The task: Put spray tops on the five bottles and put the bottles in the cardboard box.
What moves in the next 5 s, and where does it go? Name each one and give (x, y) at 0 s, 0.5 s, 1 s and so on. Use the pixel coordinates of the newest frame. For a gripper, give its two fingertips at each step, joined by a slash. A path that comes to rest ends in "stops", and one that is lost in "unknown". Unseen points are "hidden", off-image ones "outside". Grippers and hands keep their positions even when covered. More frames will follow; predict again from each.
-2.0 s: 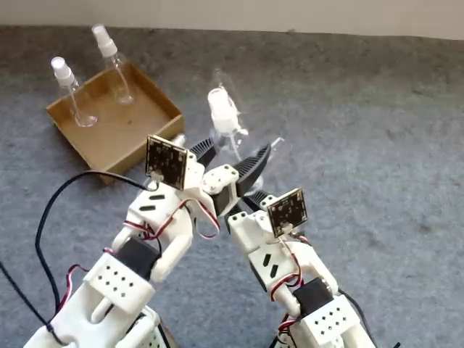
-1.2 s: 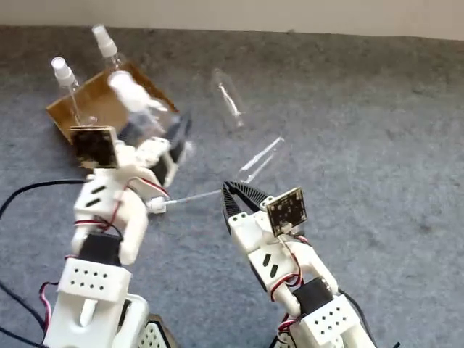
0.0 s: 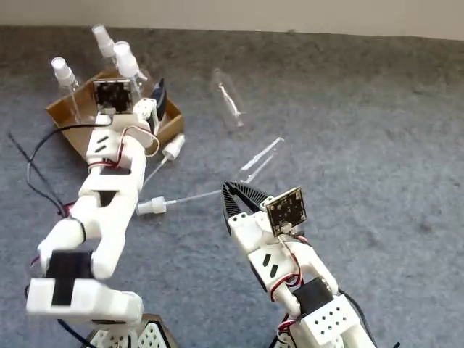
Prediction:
clear bottle with white spray top: (135, 83) (137, 81) (139, 82) (141, 83) (141, 84) (141, 87) (141, 90) (141, 92) stops
left gripper: (123, 86)/(162, 78) (125, 83)/(158, 78) (127, 82)/(159, 77) (128, 82)/(160, 77) (128, 83)/(160, 78) (129, 86)/(160, 82) (129, 87)/(162, 84) (129, 89)/(163, 86) (127, 92)/(168, 91) (125, 95)/(174, 96) (118, 102)/(175, 105)
right gripper: (224, 183)/(228, 182) (224, 183)/(228, 182) (224, 183)/(228, 182) (224, 183)/(228, 182) (224, 183)/(228, 182) (224, 183)/(228, 182) (224, 183)/(228, 182) (224, 183)/(228, 182) (224, 185)/(228, 183) (225, 186)/(228, 185) (237, 182)/(241, 181)

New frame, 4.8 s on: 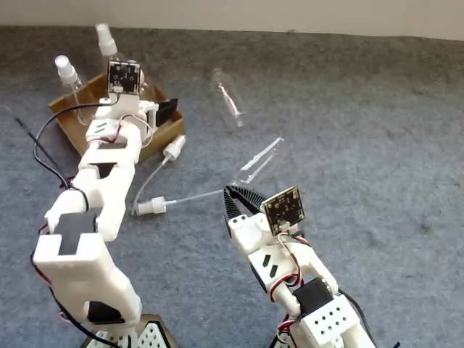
clear uncapped bottle: (260, 164) (260, 164) (260, 164) (260, 164) (260, 164) (260, 164) (257, 162) (262, 152) (281, 126) (284, 114) (277, 107)
left gripper: (123, 97)/(177, 99) (111, 110)/(172, 114) (100, 124)/(168, 128) (117, 156)/(190, 166) (185, 161)/(241, 186) (226, 151)/(271, 177) (243, 150)/(272, 172) (251, 146)/(271, 165) (266, 121)/(288, 145) (267, 108)/(290, 135) (264, 98)/(288, 128)
right gripper: (225, 187)/(228, 186) (256, 176)/(260, 174) (288, 164)/(292, 163) (296, 162)/(300, 161) (329, 156)/(332, 156) (336, 160)/(339, 160) stops

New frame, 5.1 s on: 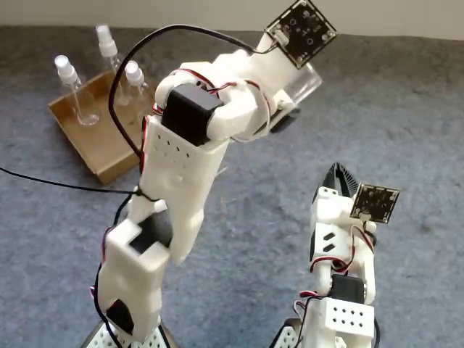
clear uncapped bottle: (276, 106) (237, 172) (220, 207) (213, 211) (210, 210) (215, 216) (218, 220) stops
left gripper: (263, 96)/(288, 126) (232, 162)/(248, 193) (221, 198)/(226, 232) (215, 200)/(217, 232) (212, 199)/(214, 229) (217, 204)/(217, 234) (219, 206)/(222, 246) (211, 203)/(227, 242) (199, 197)/(232, 226) (186, 192)/(237, 210) (182, 202)/(236, 203)

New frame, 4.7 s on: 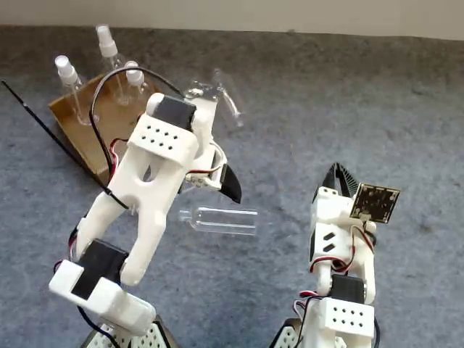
left gripper: (181, 190)/(239, 204) (183, 210)/(234, 203) (194, 230)/(239, 212) (195, 223)/(238, 215) (197, 217)/(237, 219) (200, 209)/(237, 217) (203, 202)/(245, 217) (207, 196)/(255, 217) (203, 201)/(250, 227) (203, 206)/(245, 230) (204, 210)/(242, 234)

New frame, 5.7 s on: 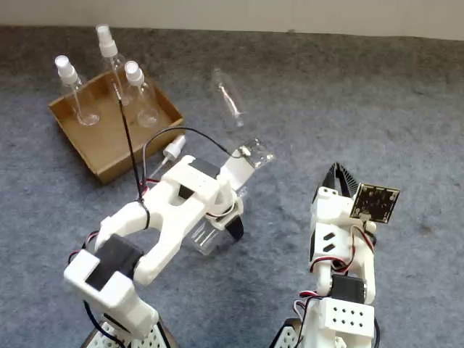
clear uncapped bottle: (219, 222) (207, 200) (194, 179) (168, 165) (88, 181) (51, 197) hidden hidden hidden hidden hidden
left gripper: (205, 214)/(238, 241) (194, 190)/(228, 215) (183, 166)/(218, 188) (157, 153)/(195, 170) (74, 181)/(118, 183) (40, 199)/(84, 194) (28, 215)/(71, 207) (17, 231)/(52, 219) (5, 246)/(28, 229) (0, 250)/(21, 233) (0, 243)/(31, 228)
right gripper: (335, 163)/(338, 163) (331, 165)/(334, 165) (327, 168)/(330, 167) (312, 176)/(315, 175) (254, 207)/(257, 204) (238, 214)/(241, 208) (208, 220)/(207, 206) (186, 220)/(182, 201) (170, 215)/(165, 195) (172, 209)/(169, 196) (192, 190)/(190, 184)

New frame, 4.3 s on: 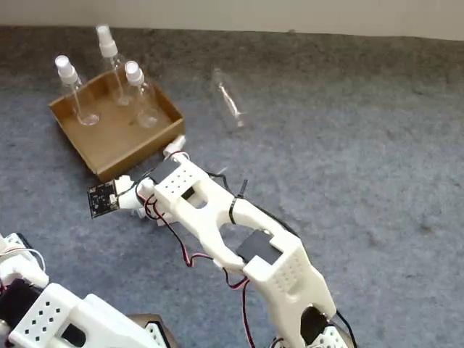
white spray top with tube: (172, 197) (181, 206) (174, 194) (175, 192) (175, 192) (175, 192) (175, 192) (175, 192) hidden (174, 183) hidden
left gripper: (0, 252)/(18, 233) (0, 249)/(25, 233) (0, 235)/(39, 222) (5, 230)/(46, 218) (1, 234)/(41, 221) (0, 235)/(40, 222) (0, 235)/(40, 222) (2, 235)/(42, 222) (8, 234)/(49, 223) (22, 226)/(65, 218) (68, 202)/(105, 199)
right gripper: (164, 212)/(160, 194) (184, 204)/(182, 199) (204, 167)/(201, 162) (225, 166)/(220, 147) (194, 193)/(186, 173) (170, 211)/(162, 191) (163, 215)/(155, 196) (161, 214)/(154, 198) (160, 212)/(154, 201) (164, 194)/(159, 181) (191, 145)/(194, 133)

